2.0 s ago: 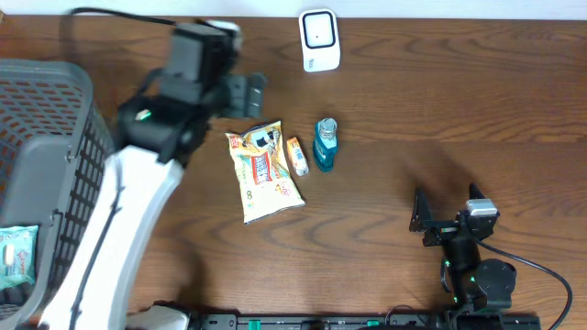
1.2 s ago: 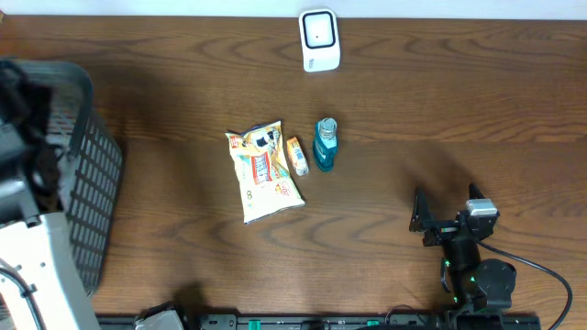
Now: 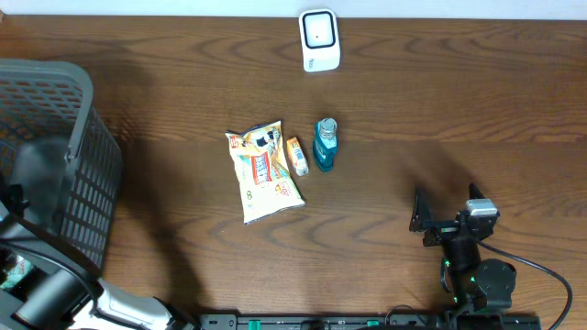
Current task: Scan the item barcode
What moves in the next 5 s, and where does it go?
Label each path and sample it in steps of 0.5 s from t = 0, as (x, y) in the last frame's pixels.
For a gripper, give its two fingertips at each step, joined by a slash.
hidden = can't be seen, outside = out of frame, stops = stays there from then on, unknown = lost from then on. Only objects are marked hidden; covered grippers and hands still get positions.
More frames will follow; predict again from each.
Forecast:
light teal wipes packet: (15, 257) hidden hidden hidden hidden hidden (13, 158) (44, 98) (130, 54) (315, 86) (367, 140)
robot's left gripper: (9, 265)/(8, 222) (5, 265)/(14, 225) (16, 270)/(27, 230) (26, 261)/(29, 249) (30, 256)/(30, 254) (52, 214)/(52, 212) (33, 151)/(33, 148) (11, 86)/(11, 85) (160, 59)/(161, 59) (332, 114)/(332, 115) (374, 164)/(374, 165)

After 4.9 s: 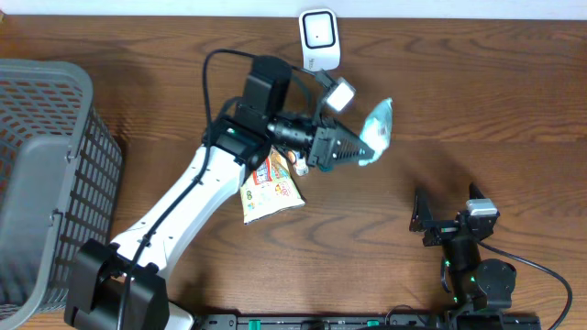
light teal wipes packet: (377, 131) (342, 162) (334, 159) (342, 182) (334, 185) (336, 190) (339, 194) stops
blue mouthwash bottle: (325, 145) (324, 144) (319, 138) stops
robot's left gripper: (372, 152)/(373, 153) (343, 180)/(344, 180) (333, 176)/(335, 176) (341, 198)/(343, 199) (329, 188)/(330, 189) (332, 201)/(341, 206) (338, 194)/(349, 200) (292, 139)/(316, 148) (93, 79)/(125, 38) (33, 57)/(85, 33) (107, 50)/(164, 54)
robot's right gripper: (419, 188)/(468, 185) (419, 188)/(468, 185) (419, 188)/(468, 185) (419, 188)/(468, 185) (419, 188)/(468, 185) (419, 188)/(468, 185) (419, 188)/(468, 185) (419, 188)/(468, 185) (419, 188)/(468, 185) (419, 188)/(468, 185) (412, 188)/(444, 188)

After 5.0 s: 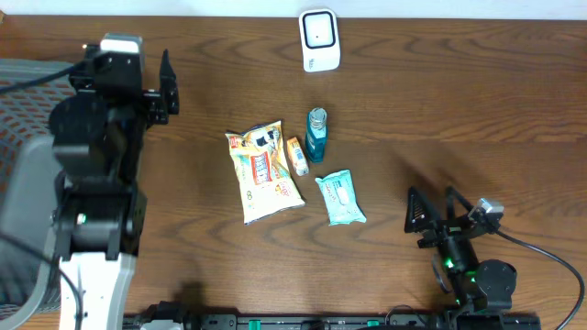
light teal wipes packet: (340, 197) (340, 197) (340, 197) (340, 197) (340, 197) (340, 197) (340, 197) (340, 197) (323, 201) (295, 208) (267, 215)
robot's left gripper: (107, 50)/(164, 54) (60, 87)/(151, 100) (29, 166)/(139, 178) outside/(110, 276) outside outside outside outside outside stops
robot's right gripper: (412, 188)/(444, 188) (387, 207)/(406, 198) (389, 209)/(394, 203) (374, 224)/(383, 214) (378, 190)/(406, 190) (321, 190)/(357, 183) (317, 194)/(346, 186) (327, 200)/(341, 195) (328, 201)/(329, 201) (273, 205)/(274, 205) (251, 210)/(252, 211)

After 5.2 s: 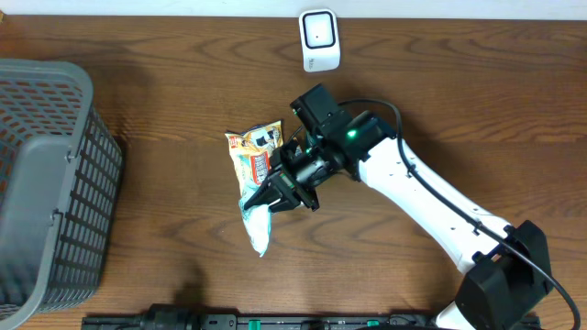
light teal wipes packet: (256, 218) (264, 210) (270, 203) (283, 203) (327, 217) (374, 231) (394, 211) (410, 170) hidden hidden hidden
robot's left gripper: outside outside outside (44, 255)/(146, 257) (86, 213)/(169, 223) (138, 181)/(201, 195) (175, 186)/(224, 198) (180, 194)/(226, 207) stops
robot's right gripper: (249, 209)/(250, 210) (260, 192)/(261, 194) (260, 192)/(261, 194) (265, 190)/(267, 191) (323, 217)/(324, 217) (381, 221)/(383, 222) (391, 201)/(393, 202) (404, 158)/(405, 159) (372, 83)/(373, 84) (341, 21)/(342, 21) (309, 22)/(310, 22)

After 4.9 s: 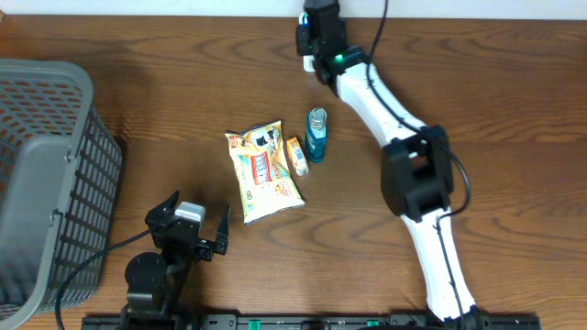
light teal wipes packet: hidden hidden (437, 29) (554, 103) (567, 143) (578, 176) stops
robot's right gripper: (313, 22)/(314, 22) (318, 18)/(320, 18) (431, 21)/(432, 21) (561, 107)/(563, 108) outside (569, 90)/outside (492, 60)/(532, 79) (471, 90)/(512, 104) (437, 130)/(488, 147) (372, 161)/(405, 172) (331, 101)/(374, 100)

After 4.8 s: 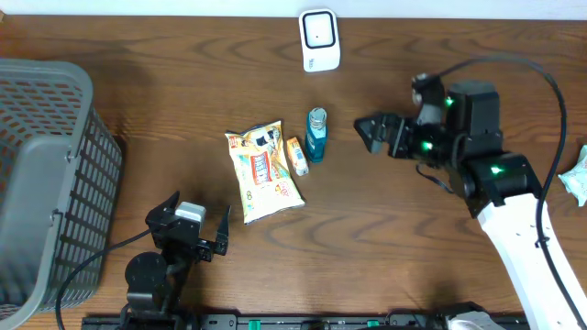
blue mouthwash bottle: (316, 136) (316, 136) (316, 136) (316, 136) (353, 145) (357, 148) (356, 145) (355, 143) stops
robot's right gripper: (355, 120)/(393, 124) (302, 96)/(344, 95) (292, 115)/(329, 112) (310, 124)/(323, 123) (348, 127)/(362, 129) (366, 132)/(375, 141) (367, 132)/(371, 146) (354, 121)/(362, 150) (352, 120)/(360, 152) (381, 94)/(410, 120) (345, 147)/(382, 117)

